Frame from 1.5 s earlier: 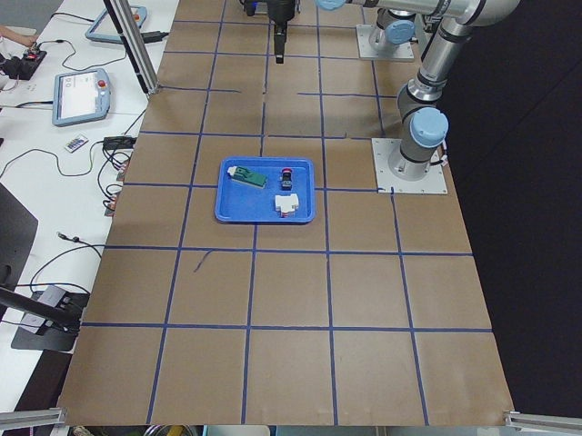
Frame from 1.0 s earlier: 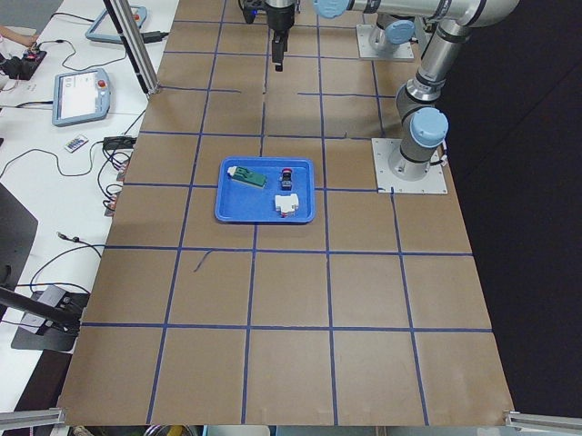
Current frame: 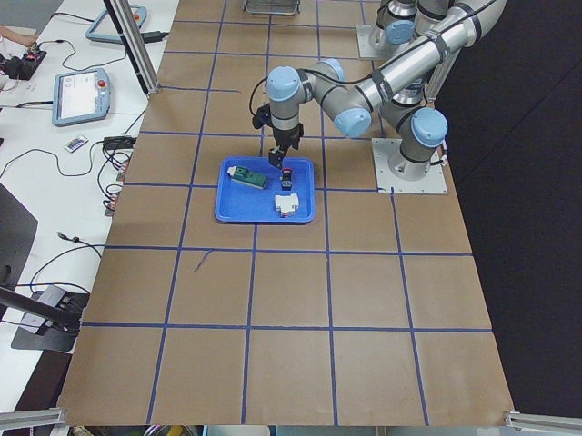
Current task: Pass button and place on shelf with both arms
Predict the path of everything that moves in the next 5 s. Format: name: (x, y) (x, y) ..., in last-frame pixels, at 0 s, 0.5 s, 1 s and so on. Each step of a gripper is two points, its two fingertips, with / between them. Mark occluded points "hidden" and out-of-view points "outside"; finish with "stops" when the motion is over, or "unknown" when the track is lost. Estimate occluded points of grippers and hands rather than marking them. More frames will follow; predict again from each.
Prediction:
black push button with red cap: (286, 178) (286, 178) (286, 178) (286, 178) (285, 174) (281, 152) (277, 93) hidden hidden hidden hidden
black robot gripper: (277, 168)/(271, 163) (283, 175)/(275, 171) (289, 181)/(278, 180) (291, 184)/(281, 184) (289, 181)/(281, 181) (285, 158)/(277, 158) (281, 98)/(274, 98) (278, 58)/(272, 58) (277, 35)/(271, 35) (276, 12)/(270, 11) outside

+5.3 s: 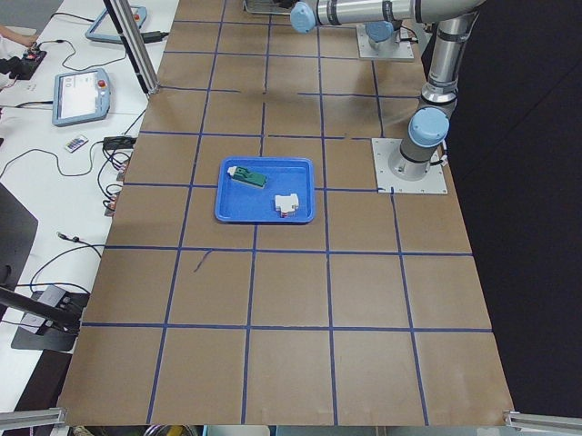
black robot gripper: outside (282, 8)/(276, 5) (282, 8)/(277, 5) (283, 8)/(277, 5) (283, 8)/(278, 5) (280, 12)/(274, 7) (259, 26)/(253, 19) (254, 58)/(248, 50) (255, 86)/(249, 79) (268, 83)/(267, 78) (272, 81)/(272, 76)

